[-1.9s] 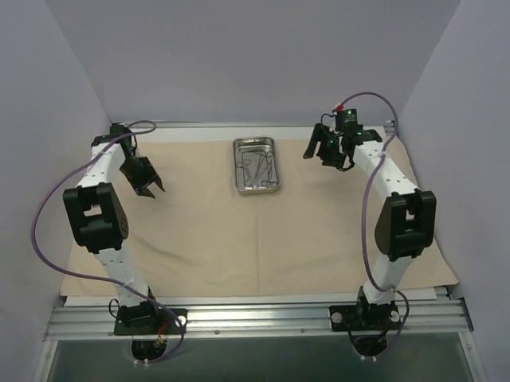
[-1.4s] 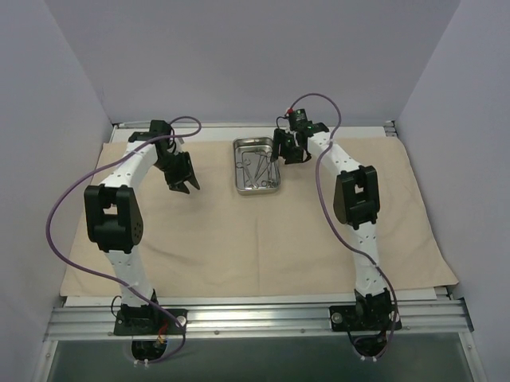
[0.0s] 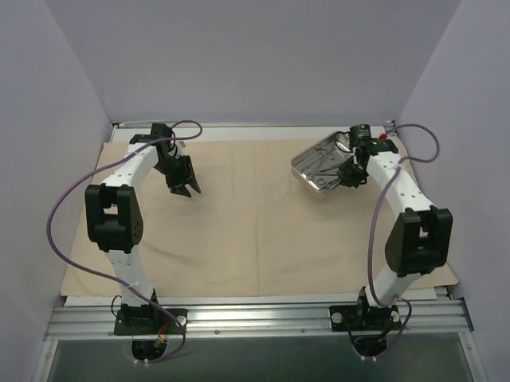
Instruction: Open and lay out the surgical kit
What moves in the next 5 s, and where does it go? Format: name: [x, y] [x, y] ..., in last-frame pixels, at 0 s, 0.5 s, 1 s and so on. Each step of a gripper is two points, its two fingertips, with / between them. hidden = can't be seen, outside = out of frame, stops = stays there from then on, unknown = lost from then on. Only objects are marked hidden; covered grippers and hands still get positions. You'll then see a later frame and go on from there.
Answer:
steel instrument tray: [325, 162] [360, 196] stops
steel surgical scissors: [328, 162] [367, 196] [367, 192] stops
steel ring-handled forceps: [331, 169] [366, 205] stops
robot's left gripper: [191, 196]/[201, 191] [192, 196]/[202, 191] [189, 194]/[199, 190] [185, 198]/[195, 194] [167, 223]/[167, 223] [147, 243]/[147, 243] [149, 264]/[149, 264] [146, 270]/[146, 270] [143, 241]/[143, 241] [154, 218]/[154, 218] [150, 216]/[150, 216]
robot's right gripper: [339, 181]/[340, 182] [364, 217]/[364, 218] [360, 215]/[361, 217] [357, 192]/[367, 206] [268, 195]/[268, 195] [198, 214]/[198, 214] [190, 217]/[190, 217] [198, 202]/[198, 202] [197, 212]/[197, 212] [181, 247]/[181, 247] [185, 248]/[185, 248]

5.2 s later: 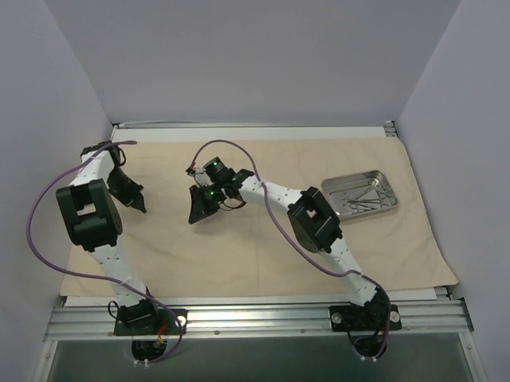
steel surgical scissors: [367, 192] [367, 192] [367, 192] [367, 192] [367, 192] [367, 192] [367, 192] [362, 187] [327, 181] [269, 189] [261, 195]
robot's left gripper: [145, 212]/[145, 212] [147, 221]/[147, 221] [134, 204]/[144, 196] [181, 177]/[196, 175] [195, 175]/[210, 175] [195, 175]/[209, 175] [195, 174]/[210, 174] [202, 173]/[215, 172] [216, 171]/[227, 168] [221, 187]/[230, 181] [233, 192]/[240, 186]
robot's right gripper: [190, 222]/[190, 222] [233, 192]/[233, 192] [239, 181]/[246, 181] [363, 159]/[365, 161] [363, 177]/[369, 183] [365, 185]/[370, 190] [366, 190]/[367, 191] [368, 185]/[368, 186] [311, 170]/[312, 170] [265, 188]/[266, 187] [255, 198]/[256, 197]

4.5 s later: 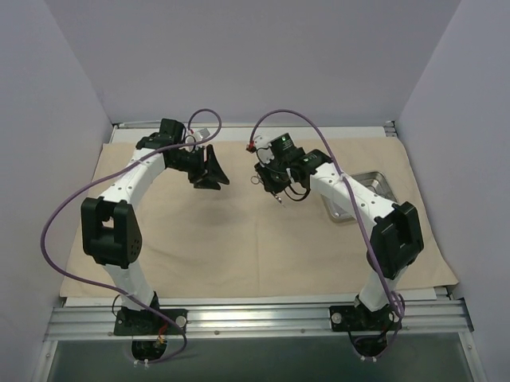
steel surgical scissors: [269, 189] [261, 195] [254, 201] [252, 206] [229, 200] [200, 189] [183, 183] [180, 185] [180, 188] stops
robot's left gripper: [221, 187]/[230, 181] [233, 192]/[240, 186] [238, 191]/[242, 188] [241, 189]/[241, 189] [235, 192]/[235, 192] [181, 175]/[181, 175] [168, 176]/[168, 176] [164, 181]/[164, 181] [162, 189]/[165, 184] [152, 193]/[158, 187] [198, 174]/[207, 173]
robot's right gripper: [265, 188]/[266, 187] [255, 198]/[256, 197] [251, 200]/[251, 199] [248, 198]/[248, 198] [251, 192]/[253, 190] [271, 187]/[273, 186] [281, 188]/[284, 187] [282, 187]/[285, 186] [283, 186]/[285, 186] [312, 166]/[317, 167] [354, 183]/[358, 188]

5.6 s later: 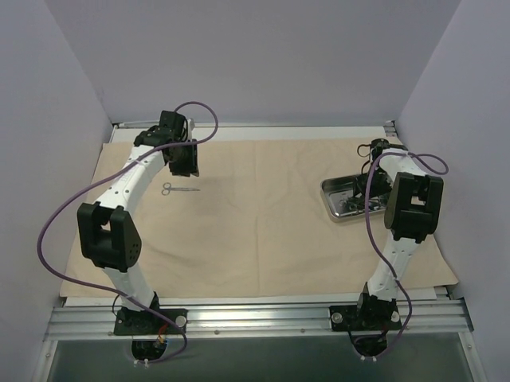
robot's right gripper: [355, 196]/[358, 202] [356, 198]/[356, 199] [359, 200]/[359, 200] [362, 190]/[365, 194] [374, 192]/[381, 199] [371, 195]/[377, 201] [370, 190]/[370, 190] [360, 190]/[364, 193] [350, 190]/[355, 194] [348, 195]/[352, 199] [350, 197]/[351, 197]

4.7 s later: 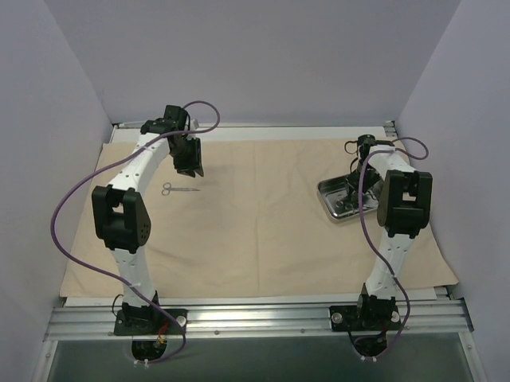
steel ring-handled forceps: [355, 198] [355, 197] [356, 185] [285, 183] [243, 192] [239, 196] [236, 205] [197, 197] [178, 194] [178, 199] [179, 203]
robot's left gripper: [195, 175]/[203, 174] [195, 174]/[203, 173] [197, 171]/[205, 169] [209, 184]/[217, 179] [217, 190]/[223, 185] [223, 190]/[228, 185] [225, 194]/[225, 194] [180, 195]/[180, 194] [163, 195]/[163, 195] [163, 201]/[163, 201] [163, 205]/[163, 205]
robot's right gripper: [349, 196]/[351, 199] [350, 198]/[351, 199] [355, 188]/[357, 189] [275, 185]/[276, 184] [247, 204]/[248, 203] [246, 205]/[247, 204] [246, 205]/[251, 200] [275, 176]/[284, 174] [277, 182]/[286, 180] stops

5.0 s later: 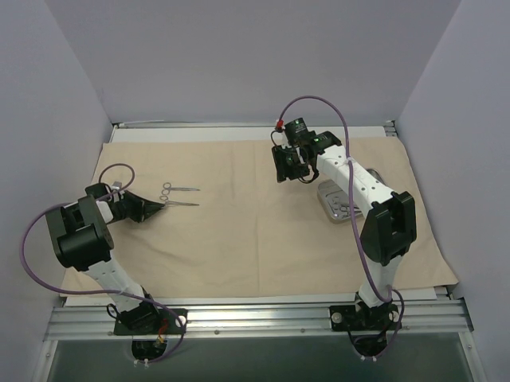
robot's left gripper: [163, 206]/[163, 205] [164, 213]/[165, 208] [152, 218]/[155, 209] [175, 198]/[184, 195] [182, 188]/[192, 187] [180, 190]/[190, 189] [180, 187]/[189, 187] [182, 185]/[192, 184] stops
robot's right gripper: [279, 180]/[288, 178] [279, 180]/[288, 178] [284, 176]/[294, 176] [347, 191]/[352, 196] [344, 196]/[347, 201] [342, 203]/[344, 207] [341, 203]/[341, 203] [350, 187]/[350, 187] [353, 188]/[357, 192] [357, 194]/[361, 199] [356, 194]/[357, 195]

